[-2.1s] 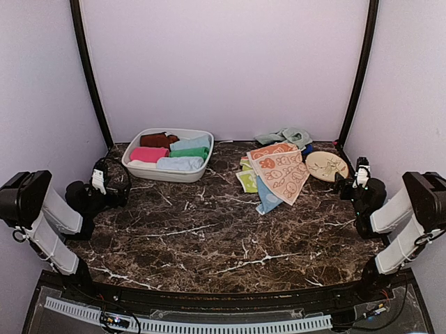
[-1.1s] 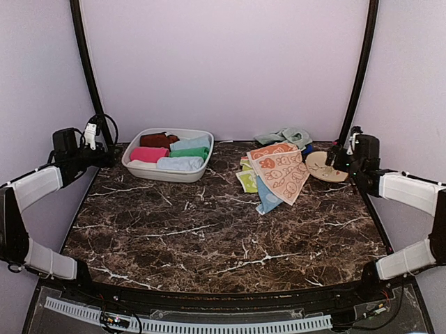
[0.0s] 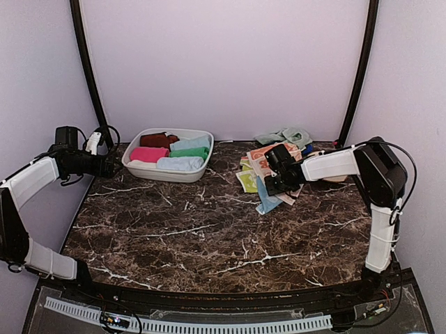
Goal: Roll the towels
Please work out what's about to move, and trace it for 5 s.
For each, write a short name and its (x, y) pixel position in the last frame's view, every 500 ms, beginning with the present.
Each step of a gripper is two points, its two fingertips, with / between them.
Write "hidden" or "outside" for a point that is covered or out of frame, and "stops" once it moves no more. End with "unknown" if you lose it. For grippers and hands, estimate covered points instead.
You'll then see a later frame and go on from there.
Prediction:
orange bunny-print towel: (280, 169) (279, 169) (274, 162) (239, 179) (203, 196) (191, 200) (187, 200) (178, 194) (152, 211) (137, 230) (138, 232)
robot's left gripper: (103, 162)/(122, 166) (103, 162)/(122, 166) (104, 163)/(123, 167) (110, 165)/(126, 170) (129, 164)/(136, 174) (149, 172)/(151, 190) (155, 185)/(156, 194) (151, 167)/(151, 168) (116, 163)/(116, 164) (103, 196)/(103, 197) (102, 198)/(102, 199)
robot's right gripper: (269, 187)/(280, 184) (277, 186)/(277, 186) (279, 154)/(279, 154) (233, 80)/(233, 80) (197, 150)/(197, 150) (182, 164)/(182, 164) (173, 164)/(173, 164) (180, 173)/(180, 173) (203, 148)/(215, 144) (185, 211)/(197, 202) (191, 214)/(200, 207)

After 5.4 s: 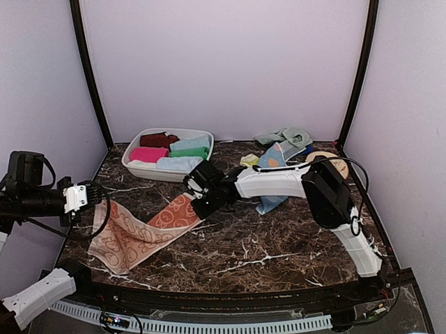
orange bunny-print towel: (139, 233) (161, 221) (177, 224) (199, 248) (203, 250) (204, 250) (204, 250) (204, 250) (203, 244) (200, 232) (199, 228)
robot's left gripper: (101, 201)/(101, 202) (99, 192)/(99, 193) (90, 185)/(90, 186) (122, 214)/(122, 215) (123, 188)/(125, 214) (130, 211)/(136, 227) (135, 217)/(140, 228) (137, 221)/(141, 229) (140, 220)/(140, 221) (135, 194)/(135, 195) (128, 194)/(128, 194)
robot's right gripper: (199, 210)/(199, 210) (225, 181)/(225, 181) (276, 193)/(276, 193) (267, 206)/(267, 206) (256, 205)/(256, 205) (255, 204)/(255, 204) (254, 202)/(254, 202) (253, 202)/(253, 202) (253, 200)/(253, 200) (257, 194)/(257, 194) (261, 200)/(261, 200)

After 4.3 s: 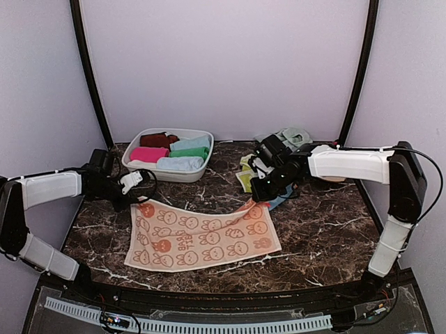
orange bunny-print towel: (200, 237) (199, 226) (197, 231) (198, 236) (202, 241) (203, 241) (203, 240) (203, 239) (203, 239) (201, 240) (209, 239)
robot's left gripper: (136, 200)/(137, 201) (129, 192)/(130, 192) (128, 200)/(128, 201) (124, 209)/(124, 209) (122, 236)/(123, 241) (118, 221)/(121, 237) (128, 228)/(130, 242) (126, 223)/(130, 237) (125, 211)/(130, 231) (126, 217)/(130, 237) (126, 221)/(130, 241)
robot's right gripper: (255, 197)/(255, 197) (260, 197)/(260, 197) (265, 212)/(265, 212) (268, 222)/(268, 222) (269, 241)/(273, 241) (265, 220)/(281, 218) (258, 225)/(272, 225) (268, 228)/(279, 229) (272, 229)/(288, 229) (267, 232)/(280, 231) (272, 232)/(272, 232)

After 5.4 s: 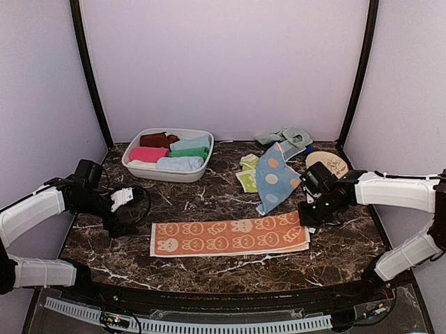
orange bunny-print towel: (232, 236) (221, 236) (207, 236) (199, 237) stops
robot's left gripper: (133, 206)/(138, 232) (126, 204)/(133, 226) (115, 203)/(124, 222) (115, 206)/(123, 226) (115, 207)/(124, 227) (127, 202)/(133, 221) (160, 213)/(160, 231) (164, 219)/(164, 226) (160, 226)/(160, 227) (149, 229)/(152, 235) (160, 210)/(162, 219)
robot's right gripper: (303, 221)/(303, 221) (254, 205)/(254, 205) (189, 214)/(189, 214) (172, 219)/(172, 219) (154, 223)/(165, 226) (172, 202)/(184, 207) (207, 215)/(216, 216) (211, 221)/(219, 222) (216, 223)/(221, 224) (219, 223)/(223, 224) (219, 219)/(223, 220)

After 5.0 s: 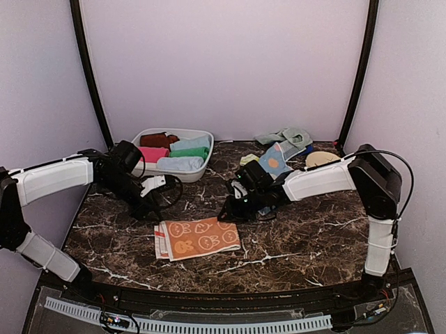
orange bunny-print towel: (197, 239) (194, 238) (191, 237) (192, 237) (192, 235) (194, 227) (194, 225) (195, 225) (195, 225) (196, 224) (201, 225)
robot's left gripper: (160, 210)/(162, 219) (167, 228)/(169, 234) (163, 210)/(168, 223) (163, 203)/(168, 222) (157, 212)/(163, 230) (173, 186)/(180, 204) (171, 174)/(178, 199) (184, 230)/(183, 252) (184, 244)/(181, 264) (183, 243)/(180, 265) (185, 250)/(184, 260)
robot's right gripper: (219, 219)/(223, 220) (223, 226)/(225, 226) (222, 238)/(224, 238) (221, 217)/(222, 217) (225, 247)/(225, 247) (204, 272)/(215, 268) (208, 238)/(216, 235) (202, 224)/(204, 225) (196, 212)/(197, 212) (201, 211)/(202, 212) (205, 214)/(206, 215)

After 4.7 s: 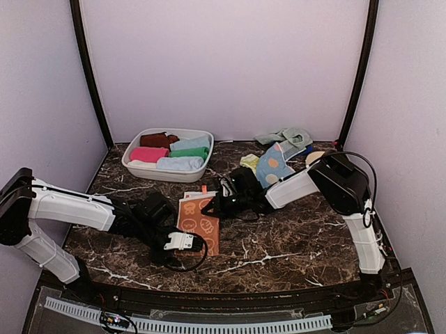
robot's left gripper: (183, 247)/(180, 265) (184, 252)/(184, 253) (176, 256)/(175, 257) (174, 259)/(174, 260) (173, 258)/(173, 259) (161, 237)/(159, 252) (176, 243)/(173, 259) (178, 246)/(178, 247) (179, 243)/(179, 244) stops
robot's right gripper: (203, 212)/(204, 213) (209, 216)/(211, 216) (220, 252)/(230, 239) (202, 274)/(204, 257) (201, 262)/(201, 262) (203, 253)/(203, 252) (198, 254)/(198, 254) (199, 254)/(199, 254) (208, 238)/(225, 227) (225, 238)/(243, 211) (199, 263)/(198, 244)

